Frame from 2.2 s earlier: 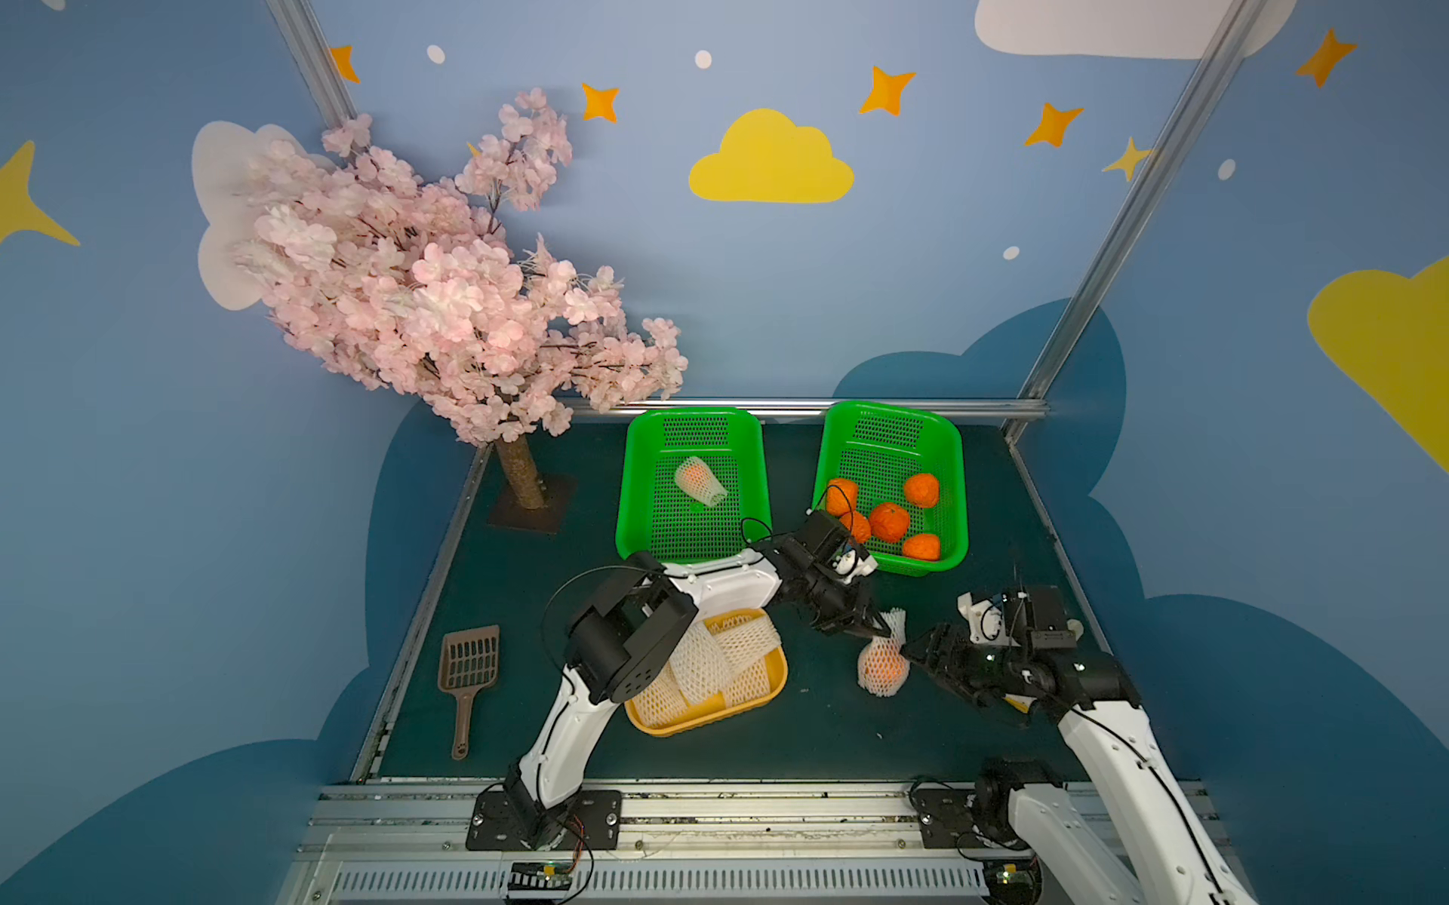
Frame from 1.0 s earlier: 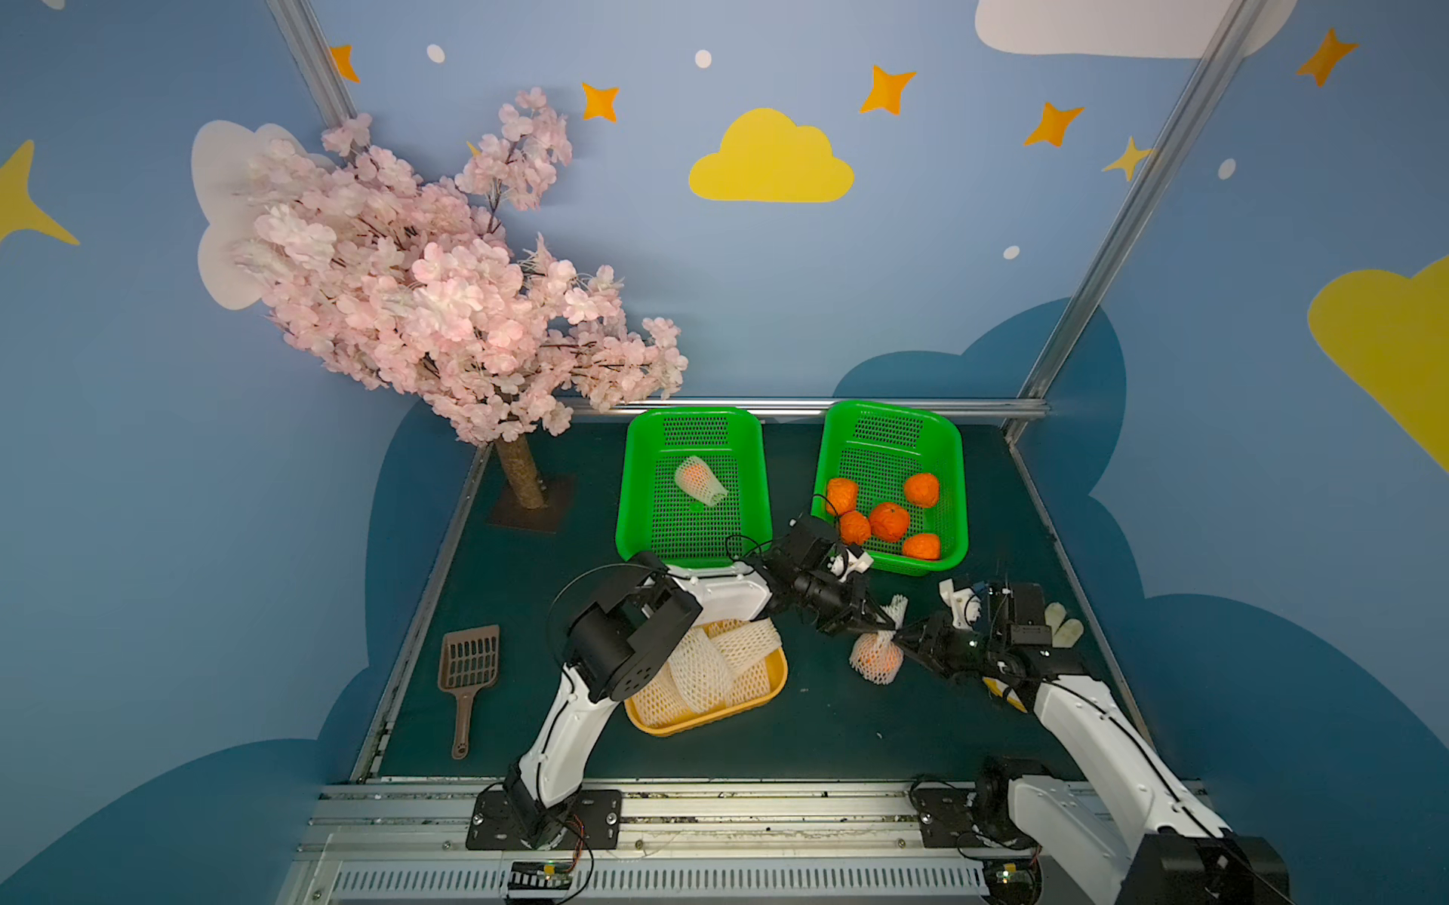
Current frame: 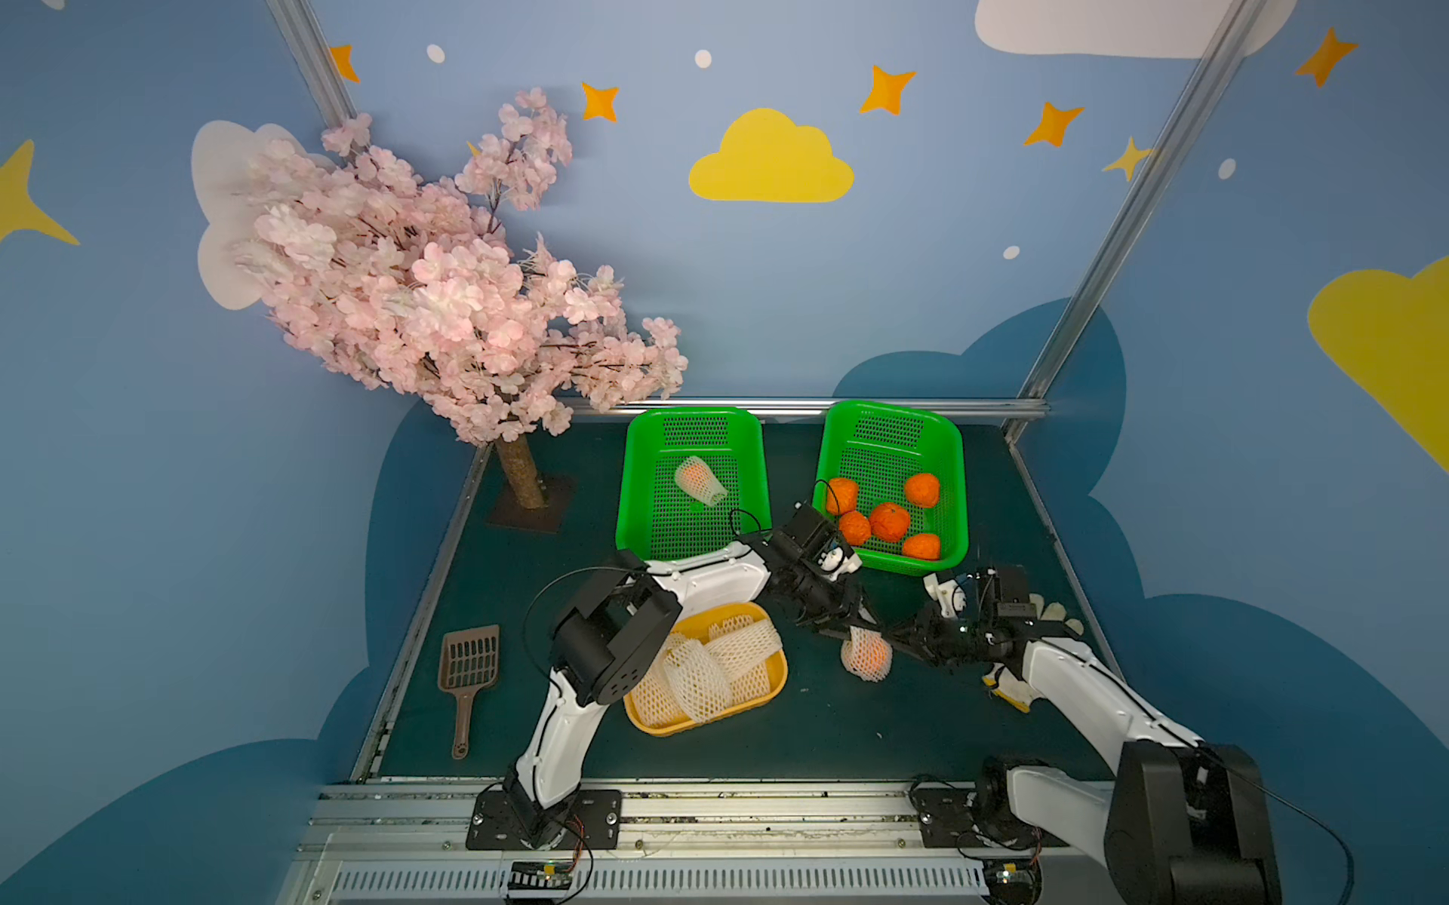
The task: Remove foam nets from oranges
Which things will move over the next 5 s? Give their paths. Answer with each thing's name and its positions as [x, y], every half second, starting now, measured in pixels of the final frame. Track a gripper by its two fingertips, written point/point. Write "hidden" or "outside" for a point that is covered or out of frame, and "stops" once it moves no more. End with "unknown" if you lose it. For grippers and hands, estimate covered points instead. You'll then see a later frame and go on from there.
orange: [867, 656] [872, 663] [888, 665] [876, 661] [865, 664] [867, 658] [864, 657] [844, 650] [827, 645] [822, 645] [815, 654]
white foam net: [865, 647] [872, 652] [885, 656] [874, 647] [860, 629] [849, 551] [785, 561] [733, 615] [728, 641] [733, 654] [729, 643]
robot's left gripper: [861, 636]/[883, 629] [876, 646]/[882, 645] [884, 639]/[888, 637] [876, 616]/[879, 614] [864, 609]/[867, 606] [871, 542]/[875, 540] [764, 549]/[769, 547] [716, 617]/[721, 614] [707, 642]/[713, 639] [703, 655]/[714, 649] [688, 634]/[723, 617]
robot's right gripper: [884, 634]/[887, 637] [880, 631]/[884, 635] [883, 621]/[887, 628] [877, 630]/[899, 640] [874, 649]/[904, 650] [880, 658]/[910, 672] [859, 667]/[892, 684] [841, 651]/[873, 666] [835, 651]/[866, 665] [814, 633]/[842, 646] [803, 638]/[831, 649]

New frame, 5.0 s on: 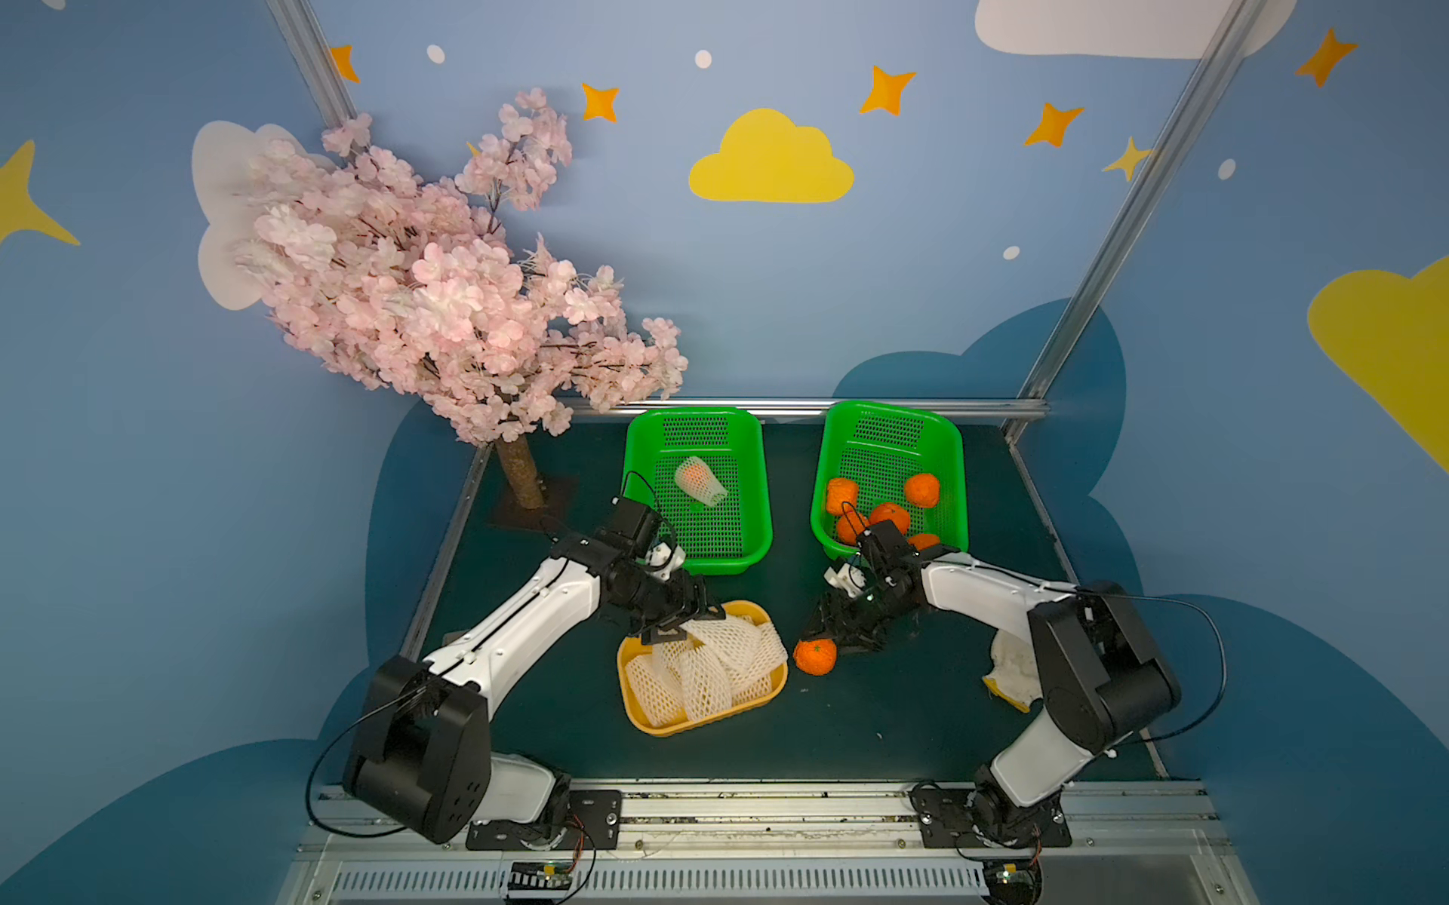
orange: [815, 654] [813, 661] [811, 661] [828, 635] [883, 548] [892, 477] [885, 491] stops
robot's left gripper: [688, 634]/[723, 617] [674, 625]/[717, 605] [652, 611]/[701, 591] [635, 526]/[691, 519] [681, 473]/[731, 463] [680, 471]/[722, 452] [685, 481]/[725, 458] [680, 498]/[718, 473] [676, 488]/[710, 460] [683, 481]/[707, 460] [692, 484]/[710, 469]
robot's right gripper: [803, 638]/[831, 649] [797, 649]/[828, 659] [798, 662]/[827, 670] [811, 657]/[836, 662] [873, 548]/[897, 557] [879, 477]/[901, 488] [869, 464]/[898, 478] [860, 465]/[891, 475] [844, 550]/[874, 557] [855, 563]/[885, 569] [873, 560]/[903, 570]

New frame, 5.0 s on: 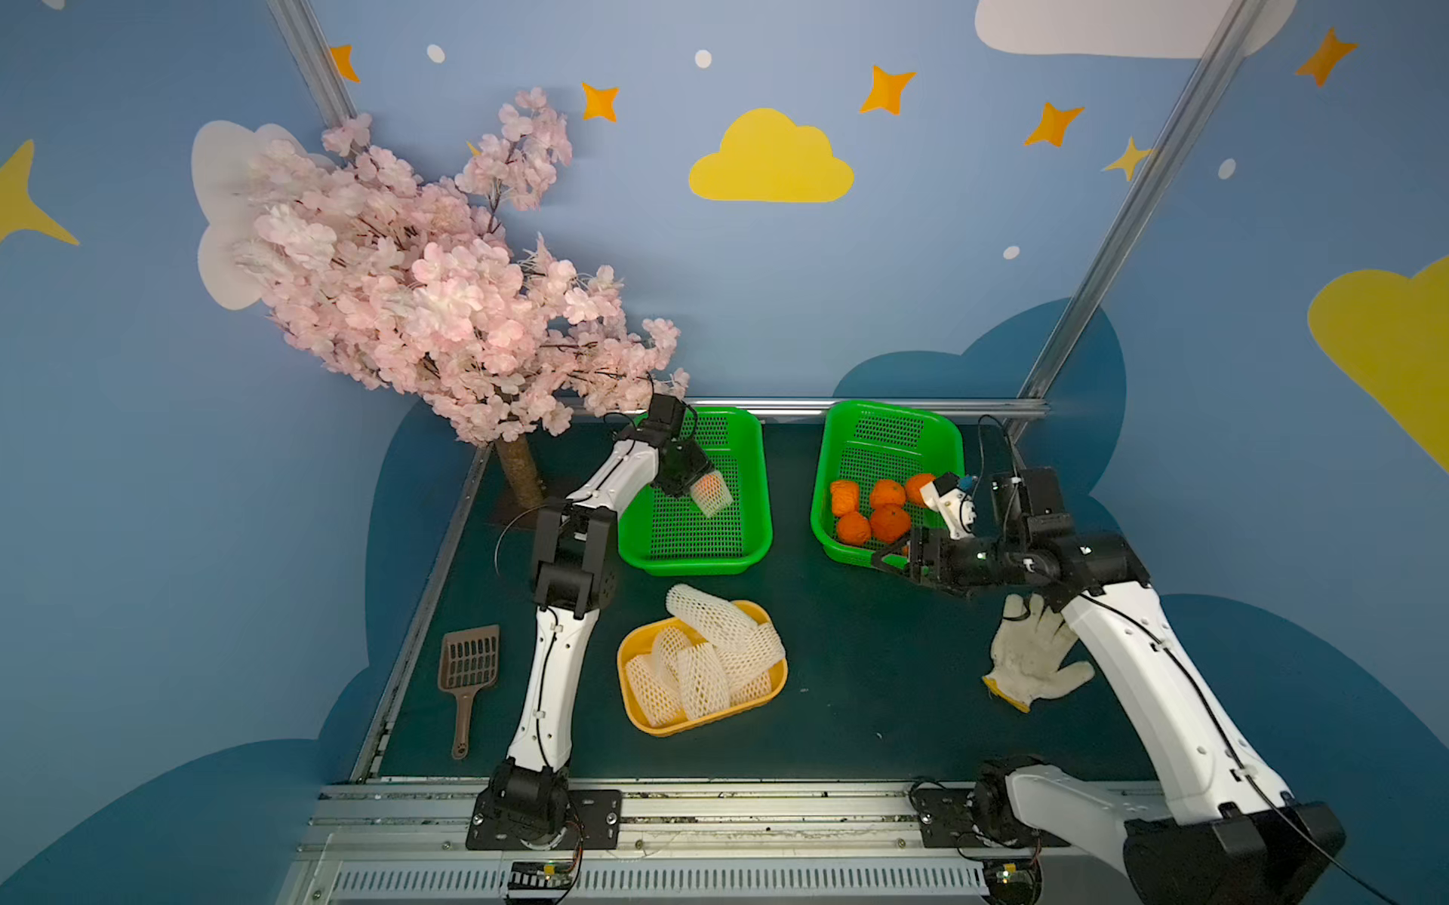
orange: [709, 489] [760, 548] [811, 608] [851, 657] [848, 659] [844, 661] [840, 643] [863, 633] [860, 604] [877, 587] [876, 584]
white foam net: [711, 491] [761, 552] [811, 614] [851, 664] [848, 667] [844, 670] [840, 649] [854, 640] stops
robot's left gripper: [692, 484]/[710, 469] [735, 462]/[756, 449] [812, 568]/[838, 560] [836, 648]/[866, 641] [824, 628]/[875, 617] [801, 549]/[857, 550] [752, 562]/[797, 606] [807, 623]/[827, 689] [834, 635]/[852, 694] [839, 638]/[846, 657] [840, 656]/[841, 656]
robot's right gripper: [873, 560]/[903, 570] [882, 568]/[910, 579] [890, 613]/[915, 625] [877, 668]/[900, 688] [857, 692]/[883, 712] [843, 684]/[871, 704] [845, 666]/[845, 666] [853, 654]/[853, 655] [849, 647]/[849, 647] stops

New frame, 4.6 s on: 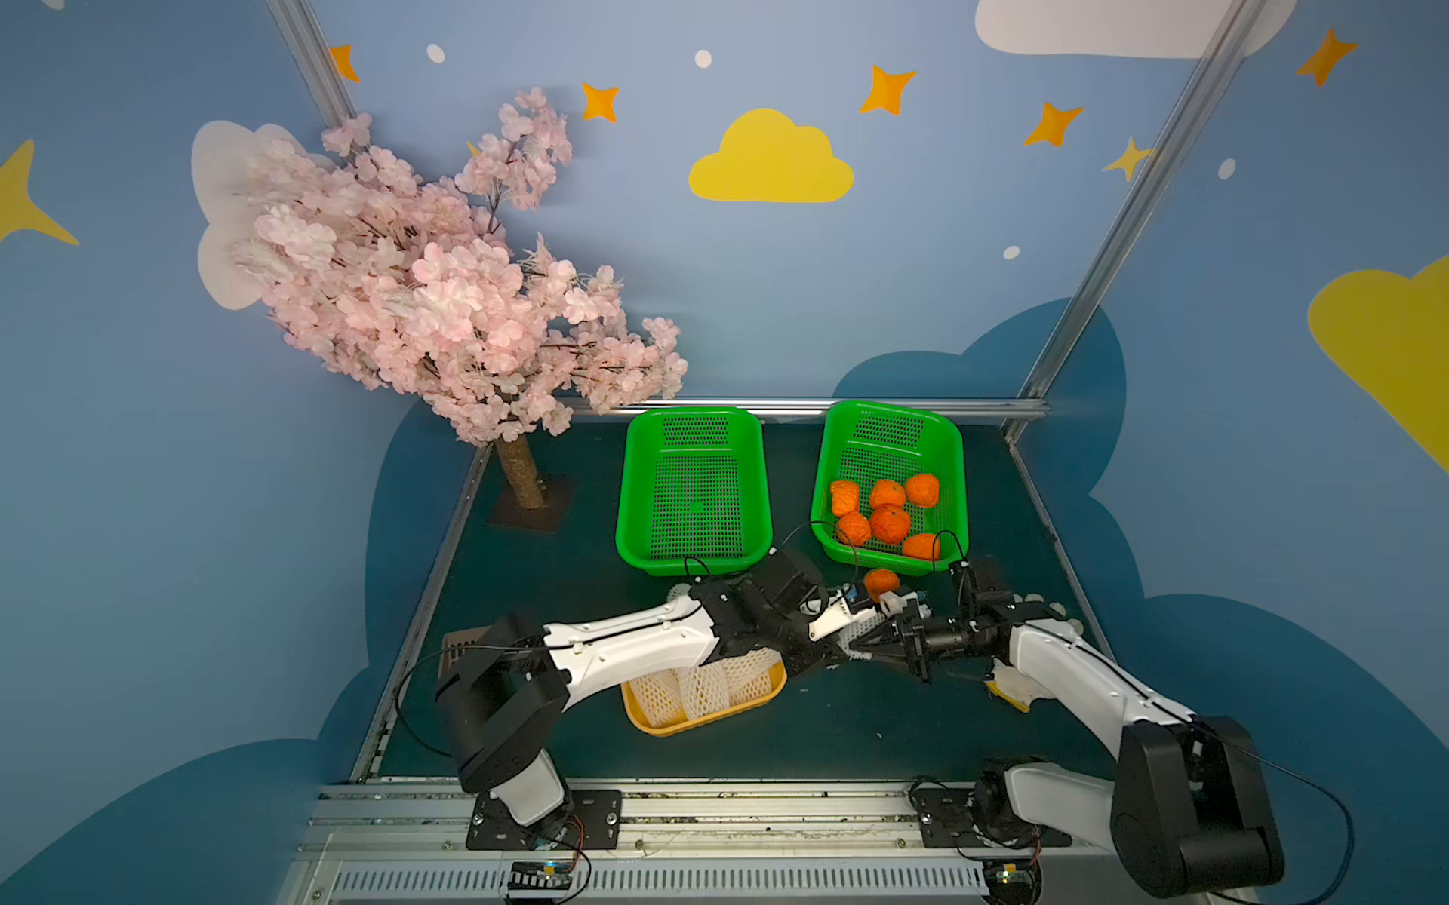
orange: [881, 584] [876, 584] [876, 584] [876, 584] [876, 584] [876, 584] [876, 584] [876, 584] [875, 583] [878, 575] [878, 543]
white foam net: [858, 633] [849, 635] [815, 603] [721, 594] [706, 614] [691, 633] [681, 622] [669, 615] stops
robot's left gripper: [839, 641]/[845, 658] [840, 654]/[840, 654] [798, 606]/[798, 606] [697, 619]/[698, 619] [681, 647]/[681, 647] [671, 667]/[672, 667] [648, 652]/[678, 649] [621, 663]/[672, 652] [618, 655]/[671, 644] [611, 568]/[670, 576] [632, 498]/[691, 519]
robot's right gripper: [852, 646]/[853, 652] [854, 635]/[857, 655] [870, 610]/[876, 646] [870, 613]/[881, 646] [871, 620]/[896, 647] [870, 618]/[902, 641] [868, 600]/[903, 613] [857, 584]/[893, 595] [857, 587]/[892, 596] [870, 586]/[890, 590] [881, 593]/[902, 598]

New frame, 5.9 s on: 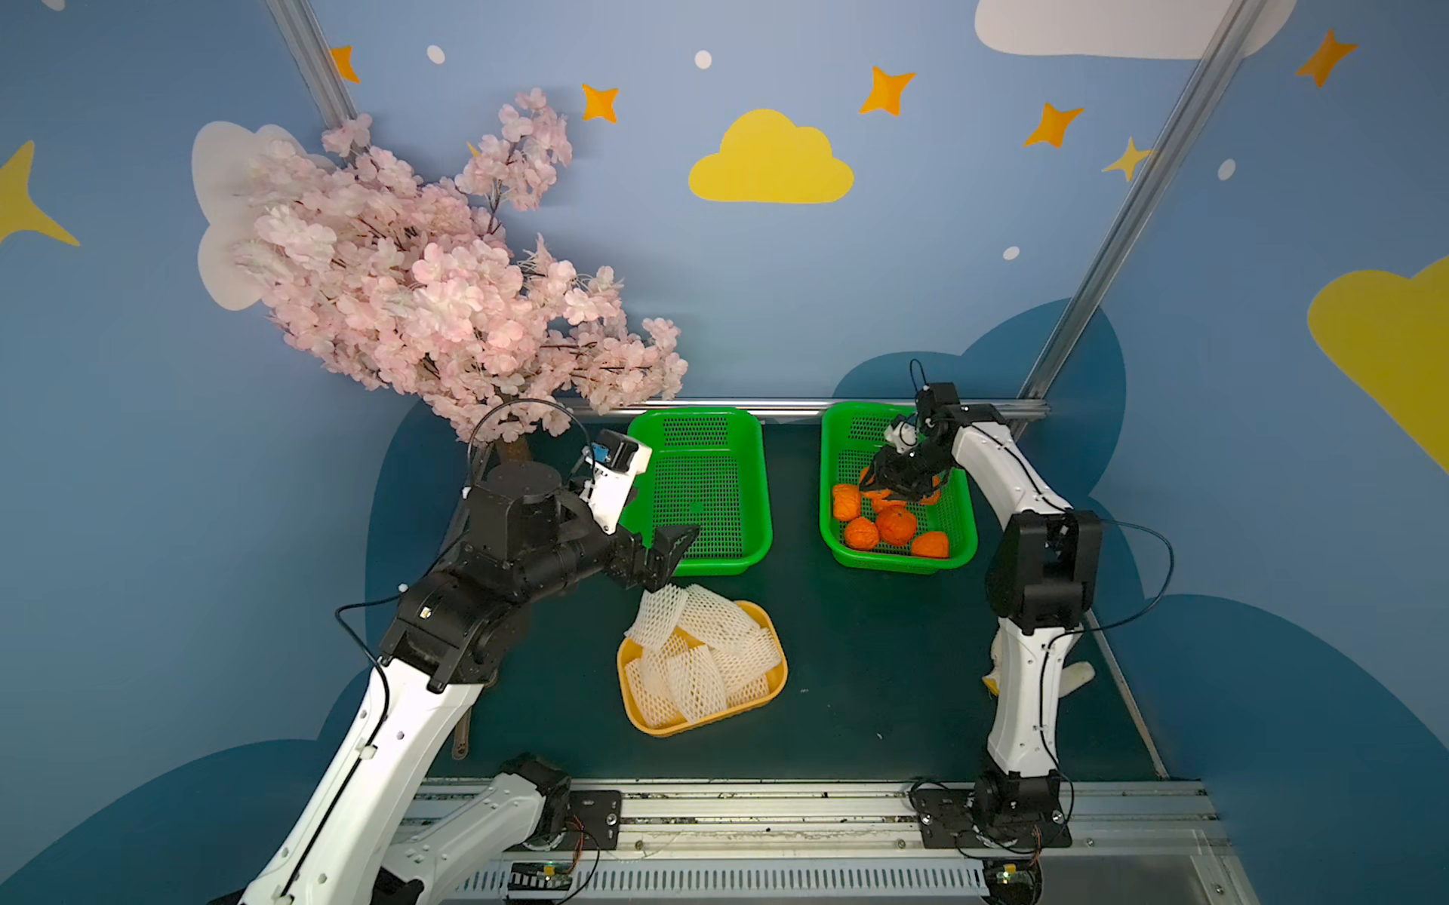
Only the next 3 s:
robot's left gripper: [637, 491]/[694, 527] [629, 499]/[688, 530] [607, 529]/[667, 546] [550, 573]/[609, 565] [539, 569]/[594, 563] [566, 563]/[616, 564] [566, 549]/[616, 551]
robot's right gripper: [862, 487]/[881, 495] [868, 473]/[901, 487] [933, 507]/[975, 523] [955, 559]/[1004, 575] [948, 562]/[994, 576] [937, 542]/[984, 549] [930, 532]/[978, 536]

